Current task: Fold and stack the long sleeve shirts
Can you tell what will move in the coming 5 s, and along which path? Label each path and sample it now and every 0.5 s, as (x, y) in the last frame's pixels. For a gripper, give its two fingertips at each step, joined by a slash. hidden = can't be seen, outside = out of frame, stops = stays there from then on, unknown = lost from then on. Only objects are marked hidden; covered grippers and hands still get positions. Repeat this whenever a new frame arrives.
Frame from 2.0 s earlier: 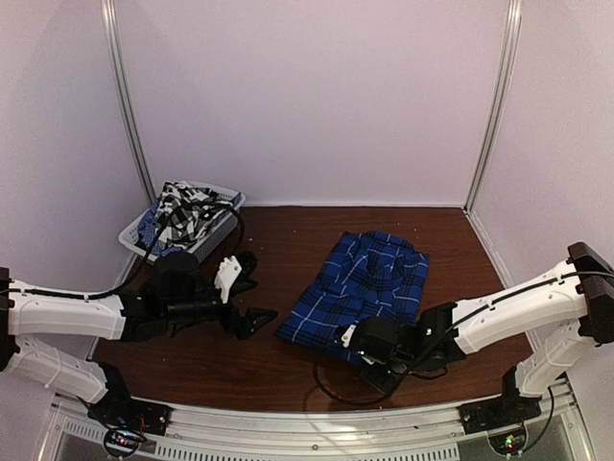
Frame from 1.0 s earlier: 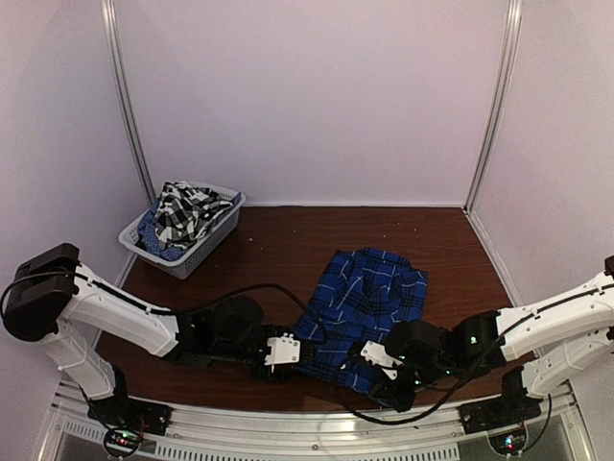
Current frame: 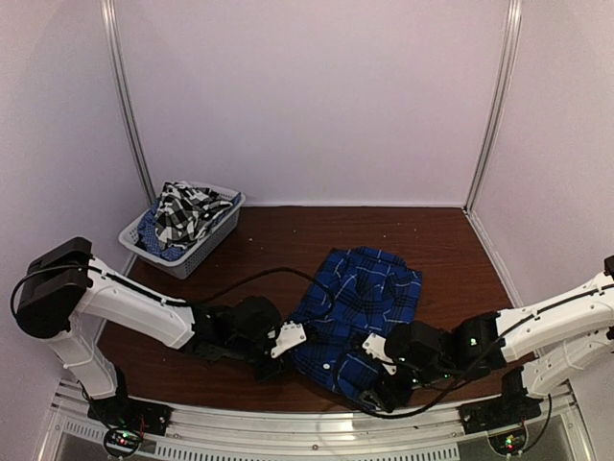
blue plaid shirt: (357, 323) (351, 320) (345, 324) (341, 339) (343, 334) (341, 325) (343, 312) (347, 296) (347, 289) (345, 285) (345, 285)
left gripper: (302, 354)/(305, 347) (295, 353)/(298, 346) (289, 362)/(292, 355) (287, 392)/(289, 385) (291, 365)/(293, 359) (303, 311)/(306, 307) (312, 285)/(315, 281) (322, 263)/(324, 260) (321, 254)/(323, 249) (317, 254)/(318, 249) (312, 259)/(313, 253)
right gripper: (360, 401)/(364, 394) (354, 405)/(358, 398) (359, 405)/(362, 398) (368, 416)/(372, 409) (372, 399)/(375, 393) (376, 340)/(379, 334) (384, 311)/(386, 306) (394, 287)/(395, 282) (392, 280)/(393, 275) (387, 270)/(388, 265) (396, 263)/(397, 257)

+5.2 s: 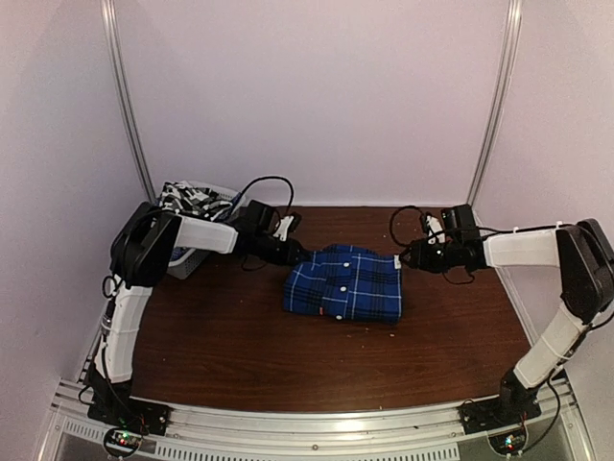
blue plaid shirt: (344, 284) (344, 284) (344, 284) (344, 284) (344, 284) (345, 286) (347, 298) (337, 312) (326, 318) stops
left gripper: (311, 260)/(312, 255) (315, 271)/(316, 264) (316, 281)/(317, 273) (307, 285)/(310, 277) (314, 280)/(317, 273) (338, 299)/(343, 293) (329, 308)/(334, 302) (309, 311)/(313, 305) (296, 314)/(299, 309) (296, 319)/(300, 314) (297, 321)/(301, 315)
right gripper: (399, 260)/(400, 255) (382, 274)/(383, 268) (371, 285)/(372, 279) (374, 280)/(375, 274) (368, 254)/(370, 248) (359, 261)/(361, 255) (370, 283)/(372, 277) (368, 292)/(369, 285) (363, 292)/(364, 285) (357, 296)/(359, 289) (349, 297)/(351, 291)

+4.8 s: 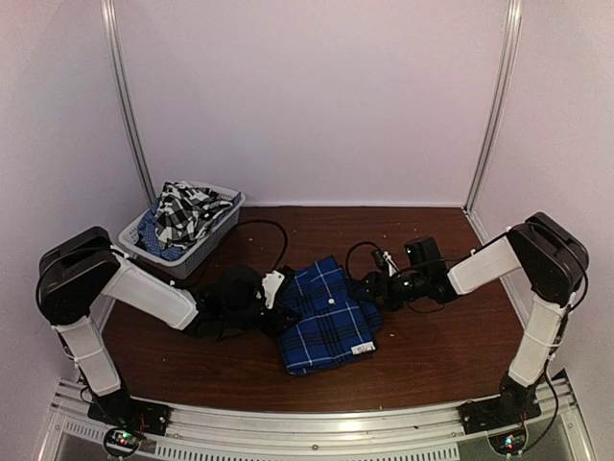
blue plaid shirt: (326, 318) (329, 317) (331, 316) (419, 259) (455, 269) (411, 290) (377, 312) (367, 312) (364, 306) (363, 305) (356, 309)
left gripper: (297, 321)/(301, 315) (297, 321)/(301, 315) (297, 321)/(301, 315) (290, 299)/(293, 292) (283, 291)/(287, 284) (277, 289)/(280, 282) (257, 285)/(259, 276) (242, 271)/(245, 263) (257, 288)/(260, 279) (288, 307)/(293, 298) (296, 305)/(301, 297)
right gripper: (349, 296)/(351, 289) (350, 300)/(352, 294) (351, 304)/(353, 299) (421, 241)/(421, 235) (448, 252)/(450, 246) (380, 283)/(383, 276) (331, 315)/(335, 308) (318, 331)/(324, 322) (342, 291)/(337, 278) (385, 293)/(384, 285) (369, 331)/(370, 324)

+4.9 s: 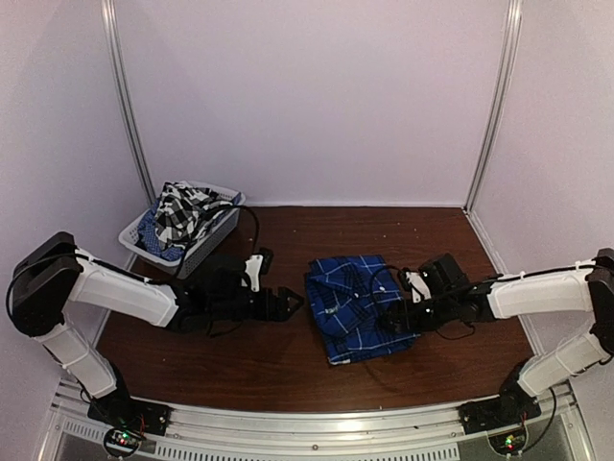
blue plaid shirt: (361, 308) (321, 311) (324, 311) (324, 311) (327, 312) (341, 313) (364, 308) (374, 306) (385, 304) stops
left gripper: (299, 307)/(304, 300) (274, 287)/(276, 276) (271, 315)/(272, 305) (273, 327)/(274, 316) (273, 327)/(273, 317) (286, 309)/(287, 302) (302, 287)/(305, 278) (290, 282)/(293, 273) (277, 277)/(280, 268) (237, 251)/(238, 240) (200, 232)/(200, 221)
right gripper: (377, 326)/(378, 319) (309, 367)/(311, 359) (348, 299)/(348, 291) (352, 279)/(353, 272) (355, 296)/(357, 289) (384, 312)/(386, 306) (411, 308)/(412, 302) (419, 301)/(420, 294) (427, 294)/(428, 286) (422, 262)/(421, 251) (425, 246)/(422, 232)

